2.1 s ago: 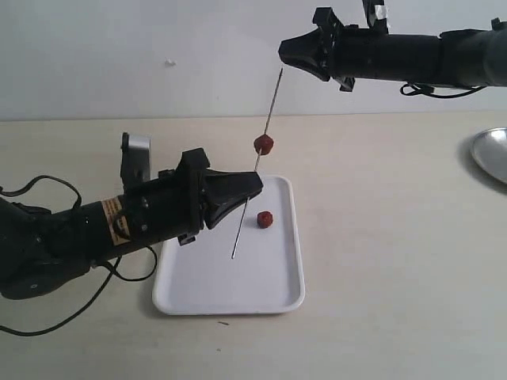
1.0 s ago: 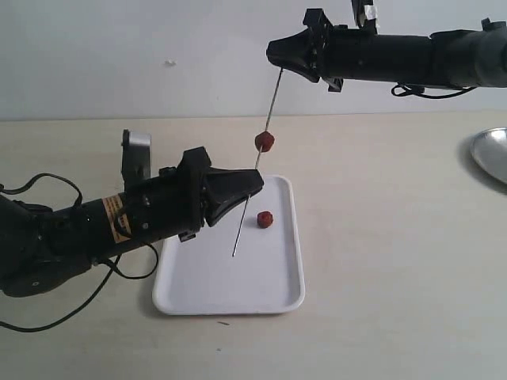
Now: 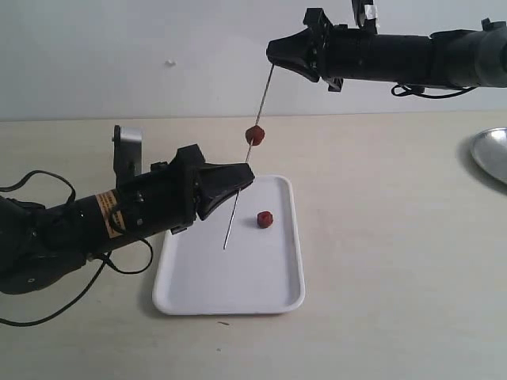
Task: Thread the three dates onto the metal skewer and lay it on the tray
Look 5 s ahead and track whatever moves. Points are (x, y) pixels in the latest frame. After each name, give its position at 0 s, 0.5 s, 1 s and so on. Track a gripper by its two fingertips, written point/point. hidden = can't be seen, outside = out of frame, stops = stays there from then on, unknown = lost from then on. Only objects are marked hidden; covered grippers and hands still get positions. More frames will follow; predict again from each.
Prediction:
thin metal skewer: (249, 156) (247, 152) (247, 146) (255, 127) (257, 100) (263, 80) (264, 85) (253, 96) (207, 108) (165, 134) (150, 139)
red date: (255, 135) (253, 132) (253, 127) (260, 111) (264, 86) (268, 70) (269, 74) (260, 84) (215, 96) (177, 122) (163, 127)
dark red-brown date: (276, 55) (275, 55) (275, 54) (275, 52) (274, 52) (273, 50) (274, 53) (269, 60) (225, 73) (192, 99) (179, 105)
robot's left gripper: (253, 173)/(253, 172) (250, 169)/(251, 168) (250, 162)/(250, 161) (253, 146)/(254, 145) (257, 115)/(258, 114) (266, 95)/(267, 94) (267, 101)/(268, 100) (251, 110)/(252, 109) (199, 124)/(199, 123) (158, 154)/(159, 153) (136, 156)/(136, 155)
robot's right gripper: (266, 49)/(270, 57) (263, 48)/(267, 56) (264, 46)/(267, 55) (264, 45)/(268, 54) (263, 45)/(267, 54) (261, 46)/(264, 54) (256, 39)/(267, 62) (262, 37)/(275, 62) (268, 72)/(288, 82) (262, 161)/(285, 137) (256, 194)/(281, 168)

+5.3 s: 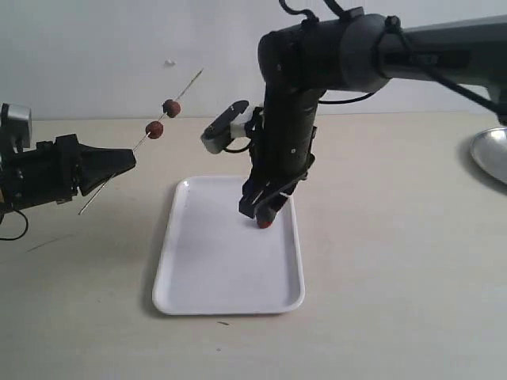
thin metal skewer: (141, 142) (141, 142) (141, 142) (141, 142) (141, 142) (142, 143) (146, 151) (152, 158) (168, 164) (183, 170) (196, 175)
red date: (154, 130) (154, 130) (154, 130) (154, 130) (154, 130) (155, 131) (160, 139) (167, 147) (183, 155) (198, 162) (211, 168)
dark red-brown date: (172, 108) (172, 108) (172, 108) (172, 108) (172, 108) (173, 109) (179, 118) (187, 126) (206, 134) (224, 142) (240, 149)
red date: (265, 219) (265, 219) (265, 219) hidden hidden hidden hidden hidden hidden hidden (309, 111)
robot's left gripper: (136, 157)/(137, 156) (137, 157)/(137, 156) (137, 157)/(137, 156) (137, 157)/(137, 156) (137, 157)/(137, 156) (137, 158)/(137, 157) (138, 160)/(138, 159) (144, 177)/(144, 176) (169, 207)/(169, 206) (177, 216)/(177, 216) (178, 192)/(179, 192)
robot's right gripper: (264, 222)/(286, 194) (253, 229)/(275, 201) (251, 231)/(272, 203) (255, 239)/(274, 211) (259, 234)/(271, 216) (261, 233)/(271, 219) (265, 234)/(273, 223) (291, 168)/(300, 163) (319, 117)/(326, 120) (323, 105)/(330, 110) (298, 111)/(305, 116)

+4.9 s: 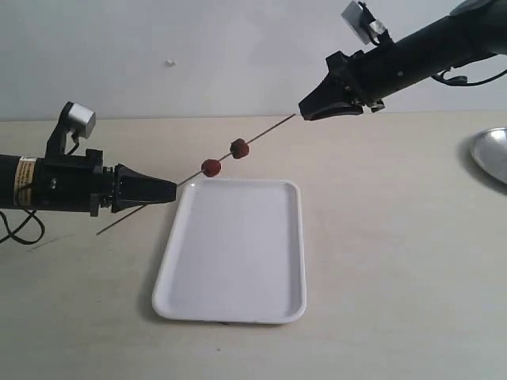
thin metal skewer: (196, 174) (197, 174) (197, 172) (194, 170) (190, 169) (189, 166) (193, 164) (195, 169) (202, 170) (206, 170) (206, 168)
red date: (211, 168) (212, 167) (211, 165) (208, 163) (204, 162) (202, 160) (205, 160) (205, 165) (211, 167) (215, 167) (215, 165)
dark red-brown date: (239, 149) (240, 148) (240, 145) (236, 143) (231, 141) (230, 140) (234, 140) (234, 148) (241, 149) (245, 150) (244, 147)
red date: (309, 112) (307, 107) (302, 107) (301, 106) (301, 102) (302, 100) (303, 99) (310, 99) (311, 104) (313, 108) (314, 110)
robot's right gripper: (300, 112)/(307, 116) (295, 104)/(301, 109) (291, 107)/(298, 113) (286, 102)/(292, 108) (285, 100)/(292, 106) (289, 99)/(296, 105) (289, 95)/(295, 102) (299, 100)/(306, 105) (300, 105)/(307, 110) (302, 108)/(310, 113) (303, 110)/(311, 115)

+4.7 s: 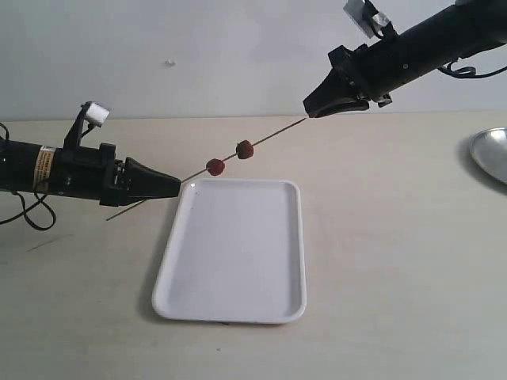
thin metal skewer: (206, 169) (206, 166) (209, 165) (211, 161) (218, 159) (221, 155) (219, 148) (218, 142) (228, 130) (234, 120) (235, 117)
red date: (215, 167) (215, 163) (218, 161) (220, 158) (227, 156) (230, 152) (228, 144) (227, 137) (237, 124) (242, 113) (245, 110)
dark red-brown date: (245, 150) (244, 146) (247, 143) (249, 141) (255, 138) (258, 132) (256, 124) (253, 116) (263, 100) (264, 92) (265, 90)
red date: (314, 109) (314, 110) (313, 108) (312, 107) (314, 105) (314, 98) (310, 88) (306, 78) (288, 76) (274, 78) (279, 71)
robot's left gripper: (182, 187)/(183, 187) (183, 183)/(183, 184) (188, 182)/(188, 183) (188, 177)/(188, 178) (195, 176)/(195, 176) (202, 171)/(202, 172) (197, 164)/(198, 165) (199, 160)/(200, 161) (216, 161)/(216, 162) (219, 144)/(220, 145) (221, 142)/(221, 143)
robot's right gripper: (303, 109)/(310, 114) (303, 110)/(311, 115) (302, 107)/(309, 112) (301, 106)/(308, 111) (301, 105)/(308, 110) (303, 103)/(310, 107) (300, 94)/(307, 99) (293, 76)/(299, 82) (278, 66)/(284, 73) (260, 74)/(273, 88) (266, 66)/(285, 85)

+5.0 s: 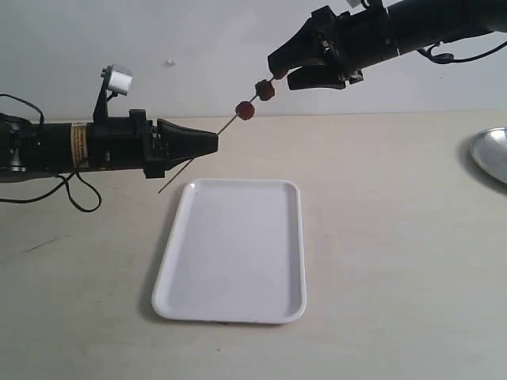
thin metal skewer: (235, 117) (238, 121) (237, 123) (232, 129) (203, 151) (210, 168) (221, 185) (224, 203) (224, 221) (226, 234) (234, 242)
red date: (245, 110) (247, 115) (246, 118) (242, 122) (214, 144) (221, 157) (233, 173) (234, 191) (234, 209) (235, 221) (239, 226)
dark red-brown date: (265, 90) (268, 95) (267, 99) (262, 105) (230, 129) (234, 142) (244, 157) (245, 176) (244, 195) (243, 206) (245, 210)
red date: (279, 71) (284, 77) (284, 81) (279, 90) (244, 117) (244, 131) (253, 147) (253, 166) (251, 185) (251, 196) (251, 198)
robot's left gripper: (221, 142)/(221, 143) (221, 144)/(222, 145) (220, 145)/(220, 145) (219, 149)/(219, 149) (199, 169)/(200, 169) (200, 184)/(201, 184) (221, 202)/(223, 202) (221, 222)/(222, 222) (223, 235)/(224, 235) (222, 246)/(223, 246) (207, 248)/(236, 248)
robot's right gripper: (266, 66)/(285, 85) (274, 78)/(299, 98) (274, 78)/(300, 98) (284, 67)/(311, 81) (303, 62)/(332, 69) (306, 62)/(337, 70) (306, 50)/(336, 60) stops

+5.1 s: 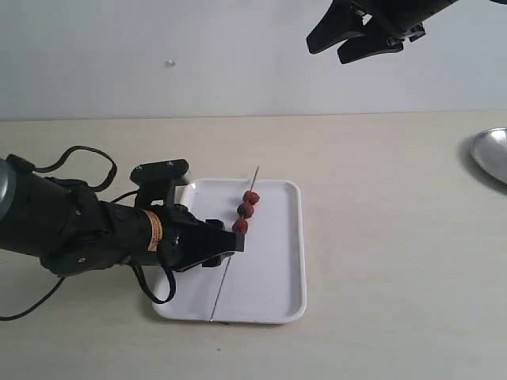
robot's left gripper: (206, 248)/(239, 249) (217, 240)/(251, 243) (211, 209)/(212, 209) (110, 185)/(111, 185) outside outside outside outside outside outside outside
robot's right gripper: (306, 48)/(337, 60) (306, 48)/(336, 59) (328, 84)/(328, 84) (354, 73)/(354, 73) outside outside outside outside outside stops

